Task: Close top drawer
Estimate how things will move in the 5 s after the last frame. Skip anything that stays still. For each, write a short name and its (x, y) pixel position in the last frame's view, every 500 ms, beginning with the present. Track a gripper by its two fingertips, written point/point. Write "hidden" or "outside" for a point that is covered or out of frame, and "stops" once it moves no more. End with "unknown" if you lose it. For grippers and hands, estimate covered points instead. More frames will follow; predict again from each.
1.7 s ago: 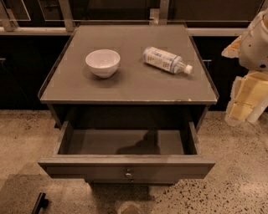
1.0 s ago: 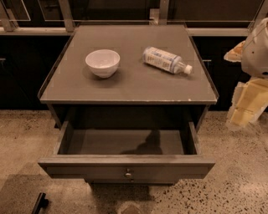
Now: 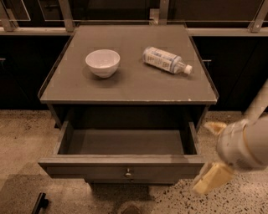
robot gripper: (205, 125)/(196, 193) (195, 149)/(179, 209) (191, 158)/(174, 204) (190, 159)/(176, 191) (183, 171)/(177, 187) (179, 178)/(179, 182) (185, 177)/(185, 182) (185, 190)/(184, 195) (171, 195)/(171, 200) (157, 187)/(156, 191) (142, 169)/(141, 173)

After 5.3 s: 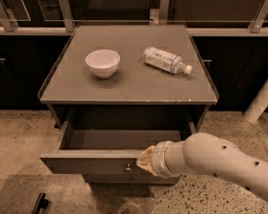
grey top drawer: (128, 142) (128, 141) (128, 139) (128, 133) (129, 125) (129, 124) (129, 122) stops
robot gripper: (137, 158)/(137, 163) (138, 158)/(137, 163) (139, 156)/(137, 161) (144, 147)/(142, 152) (147, 134)/(146, 139) (145, 133)/(144, 138) (141, 130)/(139, 135) (139, 127)/(138, 132) stops

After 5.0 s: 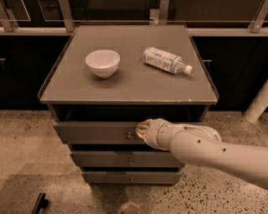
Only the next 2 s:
robot gripper: (137, 126)/(136, 130) (134, 122)/(132, 127) (133, 120)/(131, 125) (134, 116)/(130, 130) (139, 106)/(125, 145)

